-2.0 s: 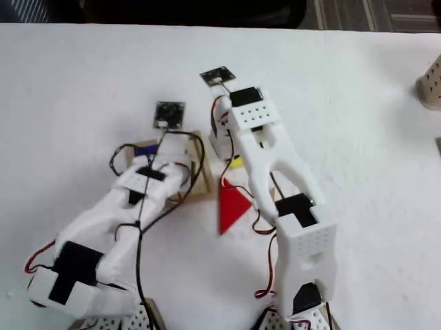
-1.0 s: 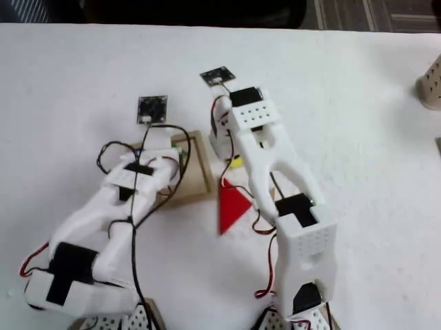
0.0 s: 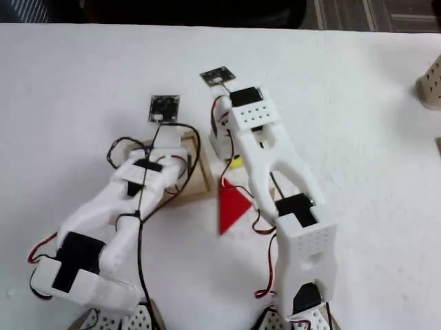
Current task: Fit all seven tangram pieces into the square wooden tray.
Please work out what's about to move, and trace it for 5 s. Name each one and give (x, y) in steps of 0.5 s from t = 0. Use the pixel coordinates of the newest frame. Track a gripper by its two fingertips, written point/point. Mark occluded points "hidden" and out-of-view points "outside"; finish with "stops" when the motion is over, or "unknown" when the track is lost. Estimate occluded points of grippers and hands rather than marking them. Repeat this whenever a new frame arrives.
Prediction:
small blue triangle: hidden hidden hidden hidden hidden hidden hidden (159, 172) (160, 175) (161, 179) (162, 182)
left gripper: (163, 166)/(170, 167) (158, 164)/(165, 164) (153, 179)/(160, 180) (153, 179)/(160, 180) (153, 173)/(160, 173) (155, 157)/(162, 157) (159, 146)/(166, 145) (150, 147)/(157, 146) (155, 148)/(162, 146) (160, 148)/(167, 147) (162, 151)/(169, 149)

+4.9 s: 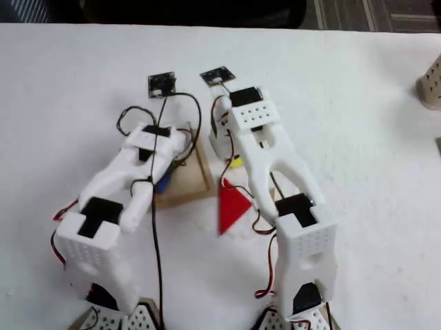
left gripper: (163, 148)/(170, 147) (158, 159)/(165, 158) (155, 168)/(161, 168) (156, 173)/(163, 173) (157, 177)/(164, 178) (157, 179)/(164, 180) (152, 171)/(159, 172) (148, 164)/(155, 163) (145, 158)/(152, 158) stops

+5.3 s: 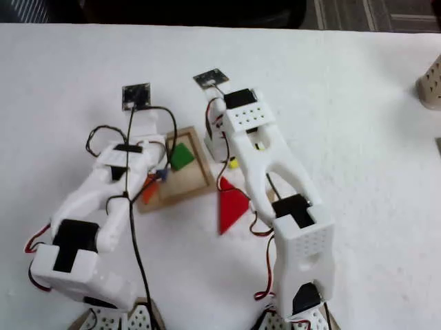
green square: (181, 157) (181, 157) hidden (170, 154) hidden hidden hidden (164, 153) stops
left gripper: (143, 155)/(150, 154) (156, 153)/(163, 153) (177, 164)/(184, 165) (179, 166)/(186, 167) (167, 157)/(174, 157) (156, 160)/(163, 159) (155, 170)/(162, 170) (154, 176)/(161, 176) (137, 169)/(144, 168) (111, 158)/(118, 156) (110, 156)/(117, 154)
right gripper: (225, 157)/(233, 155) (225, 157)/(233, 155) (225, 157)/(233, 154) (226, 157)/(234, 154) (225, 157)/(233, 155) (225, 157)/(233, 155) (225, 157)/(233, 155) (225, 157)/(233, 155) (231, 159)/(240, 157) (244, 168)/(254, 165) (251, 182)/(267, 180)

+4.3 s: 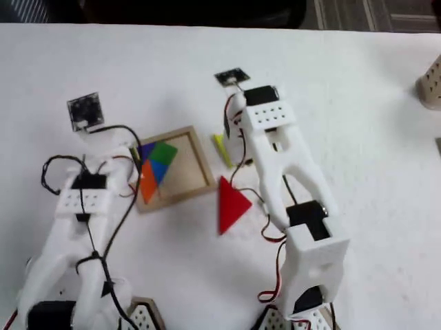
small tan triangle: (269, 204) (269, 204) (269, 204) (270, 204) (271, 204) hidden hidden hidden hidden hidden (178, 140)
left gripper: (112, 159)/(118, 157) (110, 157)/(117, 155) (109, 155)/(116, 152) (109, 154)/(116, 152) (110, 153)/(116, 151) (102, 152)/(108, 149) (93, 150)/(100, 148) (85, 148)/(92, 146) (69, 140)/(74, 135) (69, 140)/(74, 135) (74, 141)/(79, 138)
right gripper: (240, 162)/(249, 159) (248, 176)/(262, 174) (256, 190)/(274, 188) (257, 196)/(276, 194) (256, 200)/(276, 197) (236, 189)/(249, 182) (215, 177)/(222, 167) (194, 166)/(194, 153) (179, 153)/(178, 140) (177, 142)/(178, 130) (190, 140)/(199, 127)

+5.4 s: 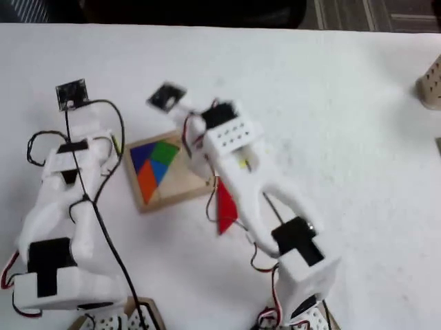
square wooden tray: (170, 171) (170, 171) (170, 170) (173, 181) (195, 193) (217, 206) (216, 206) (216, 206) (208, 210) stops
purple triangle: (141, 153) (141, 153) (141, 153) (145, 166) (166, 178) (188, 190) (187, 190) (187, 190) (179, 191) stops
green square: (164, 153) (164, 153) (165, 153) (168, 164) (191, 176) (213, 188) (213, 188) (212, 188) (203, 192) hidden hidden
small blue triangle: (158, 170) (158, 170) (158, 170) (163, 181) (185, 194) (207, 207) (207, 207) (207, 207) (196, 209) hidden hidden
orange parallelogram: (147, 181) (147, 181) (147, 181) (152, 195) (174, 207) (196, 219) (196, 219) (196, 219) (183, 221) stops
small tan triangle: (178, 140) (178, 140) (178, 140) (182, 150) (204, 162) (227, 173) (227, 173) (226, 173) (220, 179) hidden hidden
large red triangle: (230, 205) (230, 205) (230, 205) (233, 207) (255, 213) (277, 219) stops
left gripper: (94, 149)/(101, 147) (86, 148)/(92, 145) (81, 148)/(87, 145) stops
right gripper: (204, 172)/(211, 164) (204, 174)/(211, 167) (205, 175)/(211, 168) (208, 183)/(214, 177) (231, 195)/(238, 190) (254, 207)/(262, 204) (248, 209)/(256, 205) (242, 212)/(249, 208) (231, 215)/(238, 210) (215, 219)/(222, 213) (214, 222)/(221, 216)

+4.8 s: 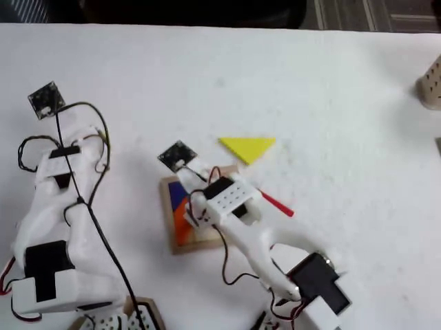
large red triangle: (275, 218) (275, 218) (275, 218) (275, 218) (275, 218) (275, 218) (275, 218) (275, 216) (277, 209) (282, 195) (282, 195)
right gripper: (205, 221)/(212, 215) (227, 222)/(234, 217) (243, 221)/(251, 216) (259, 220)/(268, 215) (263, 222)/(272, 218) (260, 225)/(269, 221) (262, 225)/(271, 221) (263, 223)/(272, 219) (270, 219)/(279, 216) (279, 210)/(288, 207) (278, 210)/(287, 206)

